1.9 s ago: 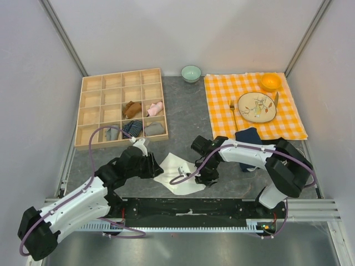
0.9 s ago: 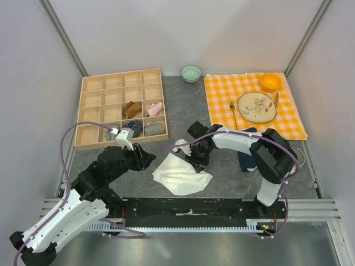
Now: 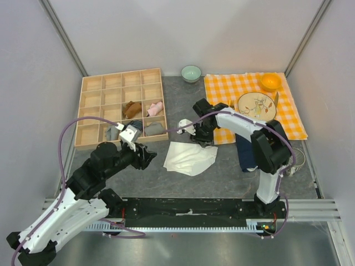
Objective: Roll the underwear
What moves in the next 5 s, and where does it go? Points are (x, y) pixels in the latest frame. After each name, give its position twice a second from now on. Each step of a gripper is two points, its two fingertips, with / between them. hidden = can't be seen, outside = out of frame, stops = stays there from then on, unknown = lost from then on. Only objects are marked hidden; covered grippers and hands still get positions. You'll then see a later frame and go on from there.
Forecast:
white underwear: (190, 158) (190, 158) (190, 158) (191, 165) (194, 171) (195, 167) (195, 165) stops
robot's left gripper: (148, 147)/(157, 153) (130, 140)/(141, 144) (128, 140)/(139, 143) (130, 140)/(141, 144) (133, 141)/(143, 145) (133, 141)/(143, 146) (133, 141)/(143, 146) (135, 141)/(145, 146) (159, 150)/(169, 158) (187, 149)/(193, 158) (193, 156)/(196, 160)
robot's right gripper: (203, 147)/(203, 141) (186, 174)/(183, 166) (185, 176)/(184, 169) (185, 175)/(185, 175) (196, 183)/(196, 183) (191, 171)/(191, 171) (189, 162)/(189, 162) (190, 159)/(190, 156) (208, 133)/(210, 128) (213, 134)/(215, 129) (213, 135)/(215, 130)

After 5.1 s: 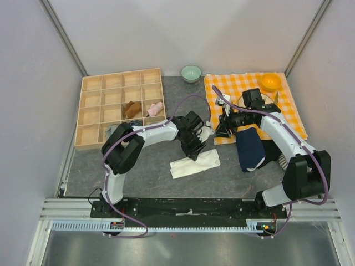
white underwear: (195, 164) (195, 162) (196, 156) (197, 151) (197, 151) (197, 151) (197, 151) (197, 150) (197, 149) (197, 149) (203, 158)
robot's left gripper: (194, 157)/(196, 160) (187, 166)/(187, 166) (188, 158)/(188, 158) (190, 150)/(193, 147) (170, 136)/(181, 137) (145, 140)/(159, 149) (139, 143)/(153, 154) (139, 142)/(153, 153) (141, 143)/(154, 154) (153, 150)/(162, 164) (162, 154)/(167, 168)
robot's right gripper: (213, 135)/(215, 130) (214, 137)/(216, 132) (215, 140)/(217, 135) (214, 147)/(215, 141) (210, 168)/(207, 150) (207, 175)/(202, 156) (207, 179)/(201, 161) (203, 177)/(199, 166) (197, 169)/(197, 165) (197, 168)/(197, 168) (206, 179)/(206, 179)

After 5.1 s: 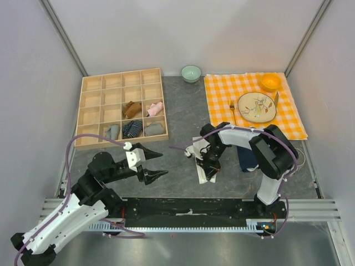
robot's left gripper: (164, 155)/(168, 170) (184, 169)/(186, 185) (200, 178)/(200, 194) (207, 175)/(208, 189) (209, 177)/(210, 183) (209, 181)/(209, 181) (209, 181)/(209, 181) (205, 178)/(205, 178) (206, 173)/(206, 173) (207, 172)/(207, 172) (206, 170)/(208, 170)
robot's right gripper: (207, 179)/(207, 179) (210, 179)/(210, 179) (211, 179)/(211, 179) (211, 180)/(211, 180) (211, 180)/(211, 180) (211, 180)/(211, 180) (212, 171)/(211, 168) (223, 158)/(223, 146) (213, 178)/(210, 172) (210, 175)/(208, 171) (213, 176)/(210, 167)

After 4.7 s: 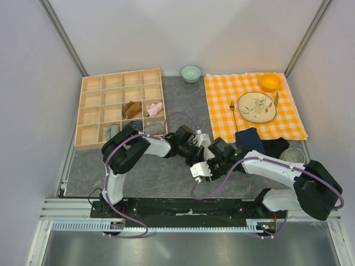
white underwear: (206, 155) (208, 157) (209, 160) (210, 163) (211, 163) (209, 162) (209, 159) (208, 155) (207, 153) (205, 154) (210, 161)
robot's left gripper: (206, 172)/(207, 172) (200, 162)/(203, 163) (185, 169)/(188, 174) (202, 179)/(203, 190) (210, 177)/(210, 187) (213, 181)/(213, 181) (210, 171)/(210, 171) (210, 171)/(211, 171) (208, 169)/(210, 169) (191, 173)/(194, 178) (203, 182)/(205, 192)
robot's right gripper: (212, 175)/(209, 168) (212, 173)/(210, 170) (213, 175)/(213, 174) (214, 181)/(214, 181) (215, 181)/(215, 181) (217, 178)/(216, 175) (226, 161)/(225, 154) (216, 173)/(212, 164) (213, 169)/(212, 167) (212, 169)/(212, 168) (216, 182)/(216, 181)

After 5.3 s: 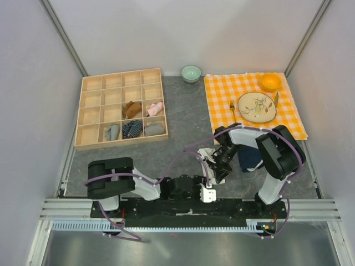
white underwear: (213, 166) (214, 165) (211, 159) (212, 156) (211, 154) (211, 158) (213, 165) (214, 169) (215, 169) (216, 168) (217, 163)
robot's left gripper: (211, 180)/(211, 190) (213, 182)/(213, 182) (210, 173)/(210, 173) (211, 170)/(211, 170) (209, 169)/(211, 169) (192, 173)/(194, 178) (209, 179)/(210, 193) (212, 178)/(213, 188) (214, 183)/(214, 183) (214, 179)/(214, 179) (215, 174)/(215, 175)
robot's right gripper: (216, 182)/(216, 182) (218, 182)/(217, 180) (226, 160)/(225, 151) (218, 177)/(214, 167) (215, 171)/(214, 168) (213, 175)/(213, 174) (216, 184)/(215, 183) (217, 184)/(216, 183) (219, 180)/(217, 177) (226, 164)/(225, 155) (222, 181)/(218, 171)

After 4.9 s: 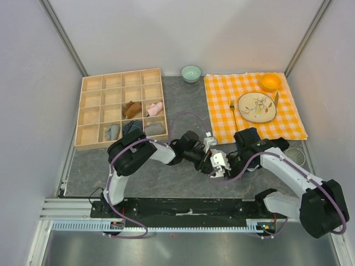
white underwear: (217, 163) (216, 162) (215, 168) (215, 175) (216, 174) (217, 171) (220, 167) (217, 165) (215, 164) (216, 167) (219, 172)
robot's left gripper: (215, 175)/(215, 175) (213, 173)/(214, 174) (195, 179)/(198, 185) (211, 182)/(212, 196) (214, 183)/(214, 186) (215, 183)/(215, 183) (217, 175)/(217, 175) (214, 172)/(214, 172) (209, 169)/(212, 170) (199, 178)/(200, 189) (215, 172)/(215, 185)
robot's right gripper: (224, 179)/(220, 169) (221, 177)/(218, 171) (217, 179)/(216, 177) (217, 186)/(216, 184) (218, 185)/(217, 184) (223, 174)/(221, 165) (230, 167)/(230, 156) (226, 182)/(221, 169) (219, 172)/(218, 169) (220, 175)/(219, 173) (222, 179)/(221, 178)

